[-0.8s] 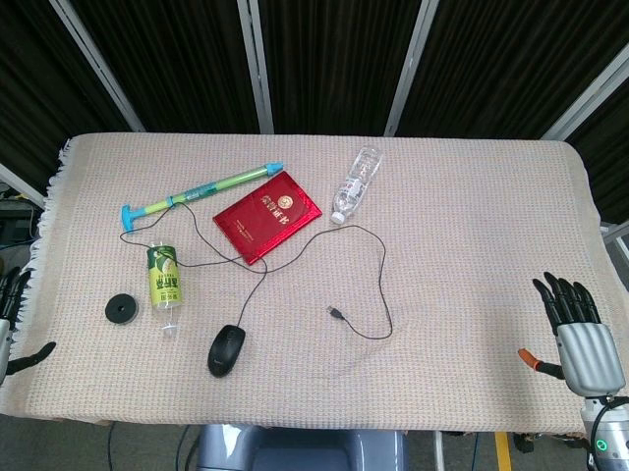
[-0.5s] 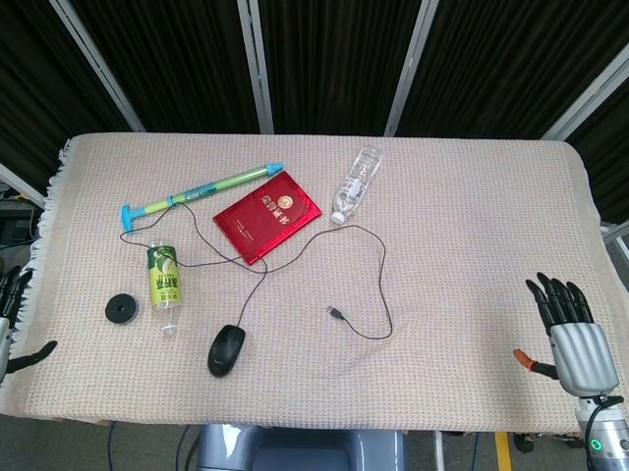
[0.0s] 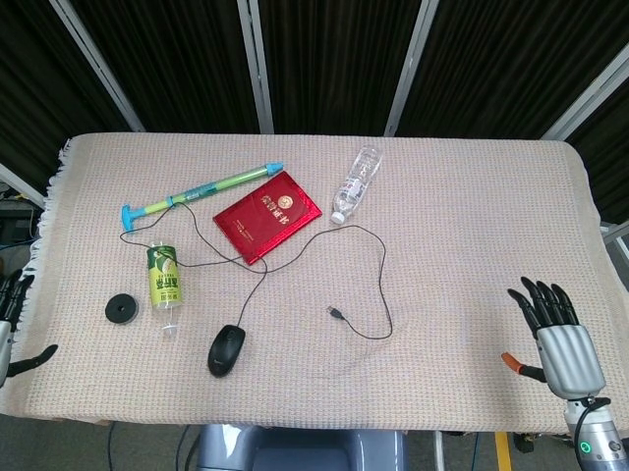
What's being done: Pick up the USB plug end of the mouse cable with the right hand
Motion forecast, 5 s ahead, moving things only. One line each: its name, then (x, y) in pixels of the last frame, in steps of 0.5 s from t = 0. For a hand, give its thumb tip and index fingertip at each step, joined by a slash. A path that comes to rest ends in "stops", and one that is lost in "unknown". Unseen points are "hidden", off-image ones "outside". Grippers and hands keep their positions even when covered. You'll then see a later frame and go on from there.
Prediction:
black USB plug of the mouse cable: (335, 313) (335, 313) (335, 313) (335, 313) hidden (338, 312) (343, 312) (350, 313) (353, 313) (347, 311) (335, 290)
left robot hand: (57, 345)/(33, 276) (53, 348)/(30, 278) (61, 351)/(39, 282) (64, 352)/(43, 282) (66, 353)/(45, 284) (68, 354)/(49, 286) (70, 354)/(52, 287) (71, 354)/(55, 290) stops
right robot hand: (502, 354)/(508, 289) (467, 337)/(465, 287) (392, 308)/(390, 272) (339, 321)/(338, 287) (316, 323)/(316, 297) (324, 317)/(326, 298) (336, 315)/(338, 297) (347, 317)/(348, 300) (354, 320)/(355, 303) (349, 319)/(352, 308) (334, 298)/(341, 289)

